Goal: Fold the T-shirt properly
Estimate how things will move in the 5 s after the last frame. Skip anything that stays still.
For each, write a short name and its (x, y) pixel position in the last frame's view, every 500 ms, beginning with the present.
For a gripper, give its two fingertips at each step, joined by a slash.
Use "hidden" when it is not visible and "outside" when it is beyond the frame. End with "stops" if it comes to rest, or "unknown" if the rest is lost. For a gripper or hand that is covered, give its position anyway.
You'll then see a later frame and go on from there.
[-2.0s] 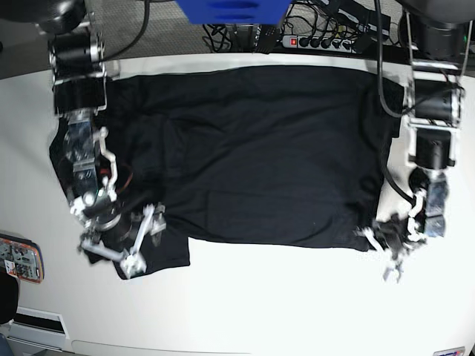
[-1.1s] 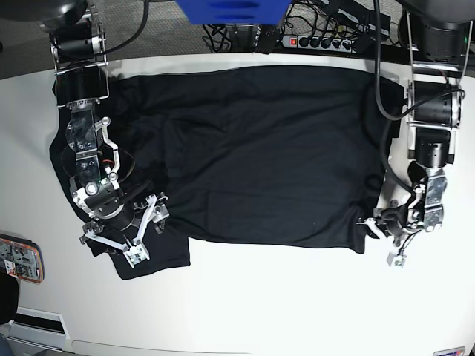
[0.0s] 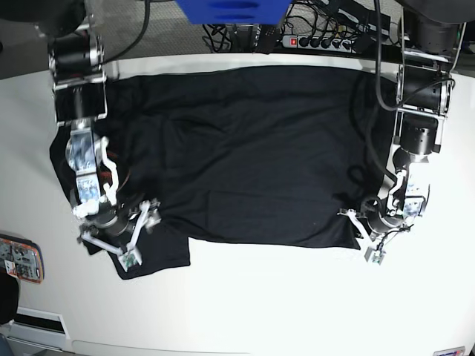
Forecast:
robot's left gripper: (356, 238)/(356, 238) (355, 237)/(354, 237) (351, 236)/(351, 235) (351, 235)/(351, 235) (351, 234)/(351, 234) (351, 233)/(351, 233) (347, 234)/(346, 234) stops
robot's right gripper: (139, 221)/(105, 233) (131, 247)/(100, 258) (125, 239)/(95, 248) (124, 240)/(123, 240) (135, 233)/(135, 233) (126, 253)/(126, 253) (101, 232)/(89, 235) (103, 241)/(88, 246) (129, 236)/(113, 240) (120, 238)/(104, 241) (113, 239)/(113, 239)

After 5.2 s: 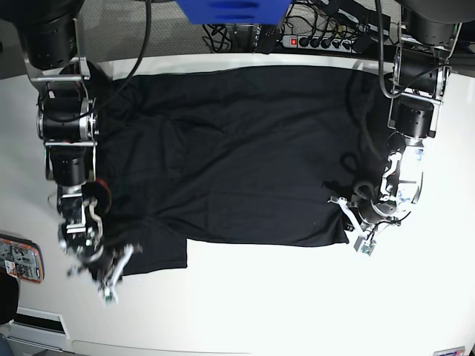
robot's left gripper: (346, 231)/(345, 230) (337, 227)/(337, 226) (338, 225)/(337, 225) (341, 225)/(341, 225) (341, 223)/(340, 223) (341, 223)/(340, 223) (341, 223)/(340, 223) (341, 223)/(340, 223) (341, 223)/(340, 223) (341, 223)/(340, 223) (338, 220)/(338, 220)
robot's right gripper: (110, 267)/(110, 267) (117, 265)/(107, 268) (117, 242)/(105, 245) (117, 238)/(105, 241) (106, 241)/(94, 243) (106, 240)/(94, 242) (118, 237)/(106, 240) (120, 238)/(109, 241) (126, 239)/(117, 241) (127, 260)/(127, 260) (131, 244)/(130, 244)

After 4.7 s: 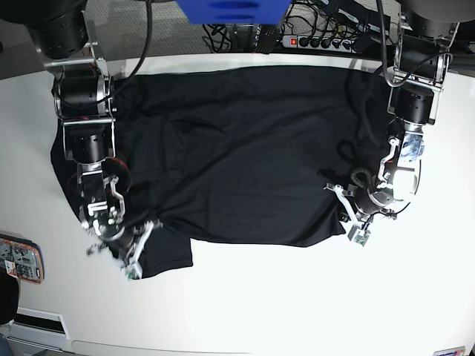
robot's left gripper: (340, 223)/(340, 223) (342, 218)/(341, 218) (364, 213)/(363, 213) (368, 205)/(368, 205) (374, 213)/(374, 213) (368, 239)/(357, 238) (354, 245)/(345, 245) (351, 238)/(342, 239) (333, 238)/(332, 238) (340, 233)/(339, 233) (356, 219)/(355, 219)
robot's right gripper: (129, 247)/(128, 248) (118, 248)/(117, 248) (114, 236)/(113, 236) (103, 238)/(102, 238) (103, 241)/(102, 241) (103, 242)/(103, 242) (104, 241)/(103, 241) (104, 241)/(103, 242) (104, 241)/(103, 241) (101, 243)/(101, 243) (88, 206)/(87, 206)

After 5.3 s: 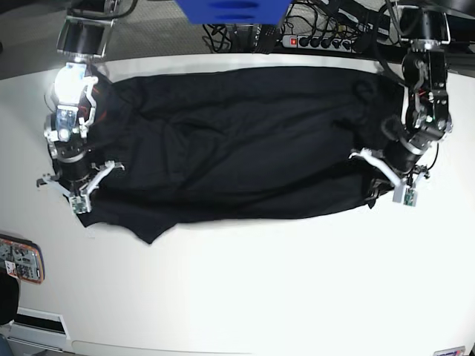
black T-shirt: (220, 148) (220, 137) (218, 128) (216, 127) (216, 125) (218, 122) (220, 119) stops
robot's left gripper: (368, 207)/(367, 206) (375, 199)/(374, 199) (369, 174)/(368, 174) (359, 155)/(358, 155) (362, 149)/(361, 149) (385, 142)/(384, 142) (374, 136)/(373, 136) (368, 119)/(367, 119) (357, 124)/(350, 121) (354, 146)/(347, 143) (328, 148)/(322, 146)
robot's right gripper: (81, 200)/(80, 200) (58, 201)/(57, 201) (54, 178)/(54, 178) (55, 167)/(55, 167) (57, 144)/(57, 144) (55, 132)/(55, 132) (55, 124)/(54, 124) (60, 117)/(53, 119) (70, 120)/(56, 122) (78, 141)/(64, 144) (102, 145)/(88, 148)

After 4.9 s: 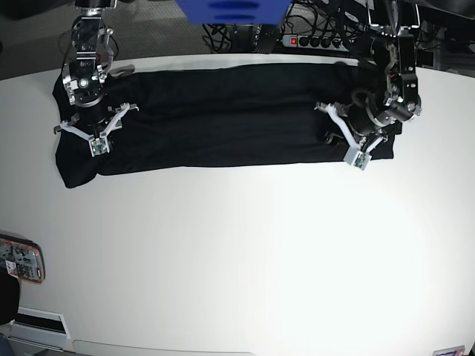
black T-shirt: (221, 119) (221, 119) (220, 142) (224, 158) stops
robot's left gripper: (328, 147)/(322, 145) (328, 145)/(322, 143) (329, 166)/(323, 164) (340, 199)/(335, 197) (362, 193)/(355, 190) (373, 208)/(356, 199) (369, 201)/(352, 193) (372, 202)/(354, 194) (372, 202)/(354, 194) (372, 200)/(355, 192) (384, 192)/(366, 186)
robot's right gripper: (104, 141)/(91, 144) (98, 144)/(84, 147) (100, 171)/(87, 173) (106, 171)/(93, 172) (99, 178)/(85, 180) (104, 217)/(89, 222) (89, 184)/(76, 191) (47, 200)/(35, 206) (60, 212)/(47, 218) (93, 210)/(78, 214) (121, 211)/(105, 214)

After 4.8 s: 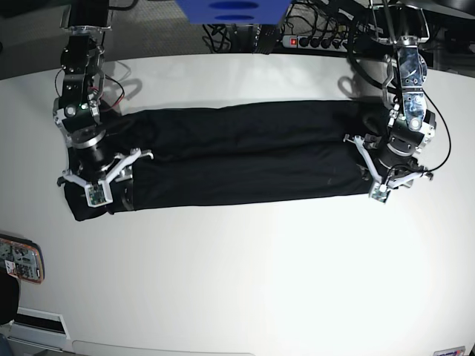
black T-shirt: (226, 156) (226, 156) (226, 156) (226, 156) (226, 156) (226, 156) (226, 156) (226, 156) (240, 157) (253, 159) (266, 160)
robot's left gripper: (383, 194)/(365, 186) (386, 197)/(368, 191) (386, 192)/(368, 186) (411, 190)/(396, 190) (416, 147)/(402, 142) (428, 143)/(416, 143) (408, 146)/(397, 146) (374, 152)/(364, 151) (364, 154)/(363, 154) (387, 168)/(386, 168) (414, 176)/(413, 177)
robot's right gripper: (120, 201)/(105, 204) (121, 209)/(105, 212) (130, 195)/(115, 199) (176, 170)/(161, 176) (198, 157)/(183, 165) stops

